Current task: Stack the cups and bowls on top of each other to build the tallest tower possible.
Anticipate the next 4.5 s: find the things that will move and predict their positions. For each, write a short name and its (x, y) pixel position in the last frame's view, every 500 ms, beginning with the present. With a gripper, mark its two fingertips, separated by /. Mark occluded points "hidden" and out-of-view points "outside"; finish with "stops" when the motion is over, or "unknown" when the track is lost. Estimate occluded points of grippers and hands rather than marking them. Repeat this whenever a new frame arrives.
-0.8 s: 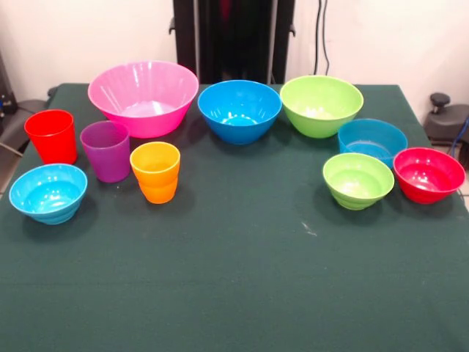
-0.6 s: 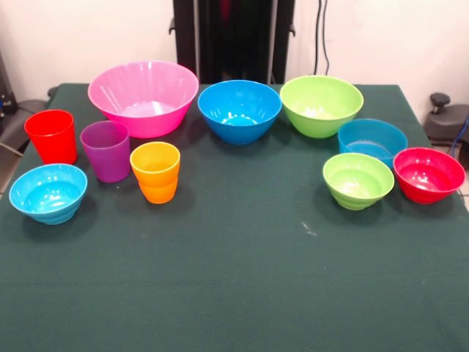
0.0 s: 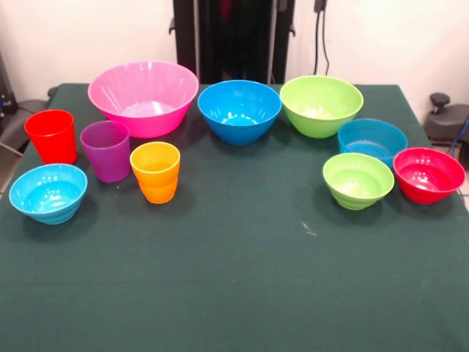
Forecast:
gripper: (318, 9)/(290, 8) (305, 42)/(279, 41) (295, 60)/(270, 59) (284, 60)/(259, 59) (280, 47)/(253, 45) (263, 40)/(236, 38) (237, 50)/(210, 48) (223, 67)/(195, 66) (223, 87)/(195, 87) (226, 97)/(198, 98)

